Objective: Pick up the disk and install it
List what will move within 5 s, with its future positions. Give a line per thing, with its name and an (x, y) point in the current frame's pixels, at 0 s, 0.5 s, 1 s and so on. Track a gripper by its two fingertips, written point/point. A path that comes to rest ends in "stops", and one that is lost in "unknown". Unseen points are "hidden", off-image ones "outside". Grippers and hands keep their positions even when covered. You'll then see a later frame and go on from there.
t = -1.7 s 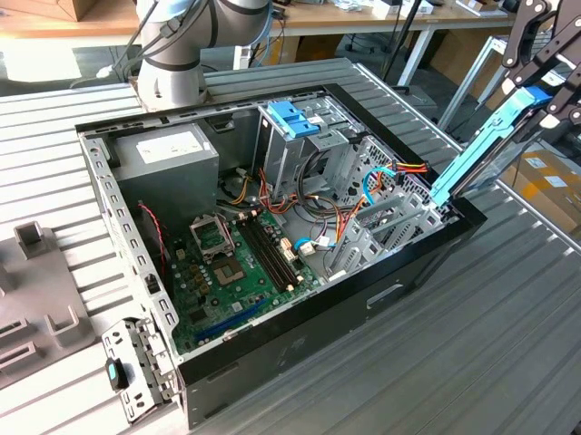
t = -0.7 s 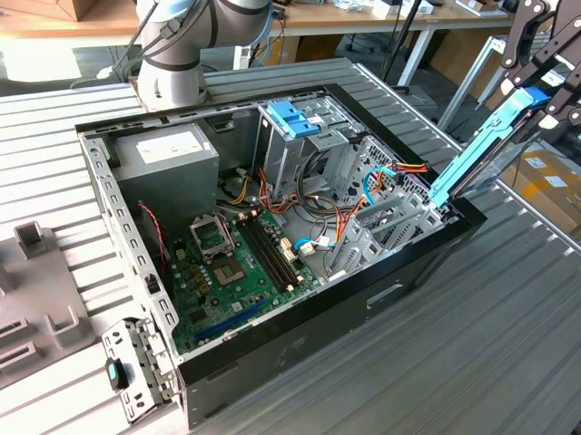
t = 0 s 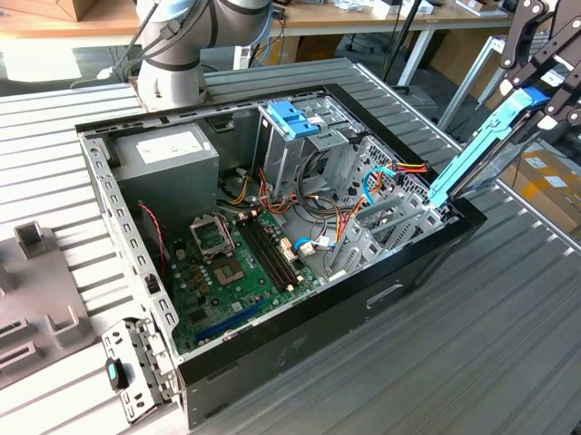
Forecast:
hard drive in blue caddy: (492, 149) (491, 149) (491, 150) (489, 151) (487, 152) (486, 153) (484, 154) (483, 155) (481, 156) stops
gripper: (498, 118)/(517, 136) (497, 118)/(517, 137) (496, 119)/(516, 137) (495, 119)/(515, 137) (491, 122)/(511, 140) (490, 122)/(510, 141) (489, 123)/(509, 142) (487, 124)/(507, 143) (486, 125)/(505, 144) stops

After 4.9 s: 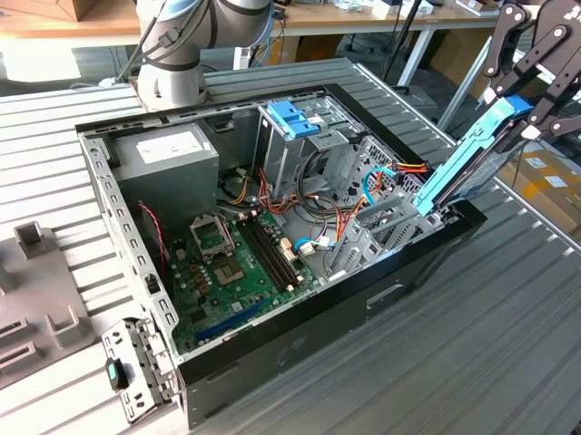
hard drive in blue caddy: (478, 157) (476, 156) (474, 156) (472, 155) (470, 154) (469, 154) (467, 155) (466, 155) stops
gripper: (482, 126)/(502, 145) (481, 127)/(501, 146) (480, 127)/(499, 146) (477, 126)/(497, 145) (474, 124)/(493, 142) (471, 124)/(490, 143) (470, 125)/(489, 144) (469, 125)/(488, 144) stops

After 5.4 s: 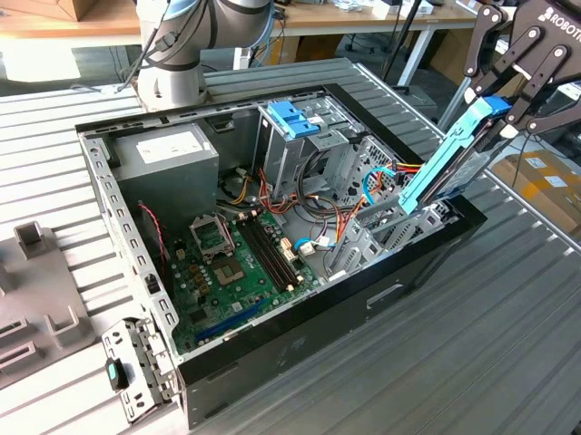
hard drive in blue caddy: (460, 156) (459, 156) (458, 157) (457, 157) (456, 157) (454, 157) (454, 158) (453, 158) stops
gripper: (464, 126)/(482, 145) (463, 126)/(481, 145) (462, 127)/(480, 145) (460, 127)/(479, 146) (459, 127)/(478, 146) (458, 128)/(476, 146) (457, 128)/(475, 147) (455, 129)/(474, 147) stops

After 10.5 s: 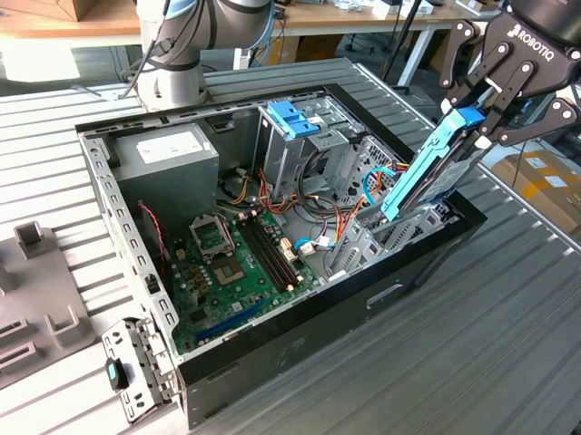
gripper: (441, 136)/(459, 155) (440, 137)/(458, 155) (439, 137)/(456, 155) (438, 137)/(455, 156) (436, 137)/(454, 156) (435, 138)/(453, 156) (434, 138)/(451, 156) stops

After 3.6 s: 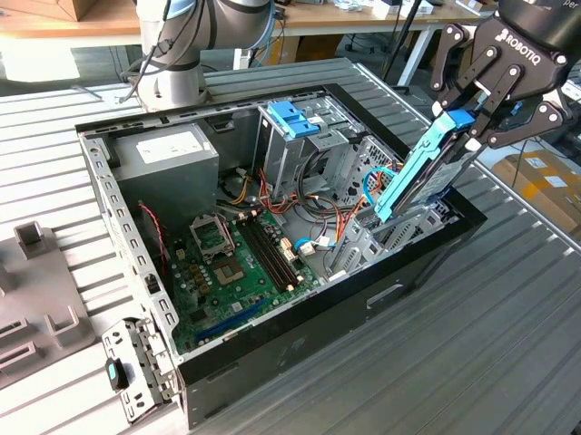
hard drive in blue caddy: (431, 167) (430, 167) (429, 167) (428, 167) (427, 168) (425, 167) (423, 167) (422, 167) (420, 168) stops
gripper: (433, 138)/(450, 157) (432, 139)/(449, 157) (431, 139)/(448, 158) (430, 140)/(447, 158) (429, 140)/(446, 159) (427, 140)/(444, 158) (424, 140)/(440, 158) (422, 140)/(439, 158) (421, 140)/(437, 158) stops

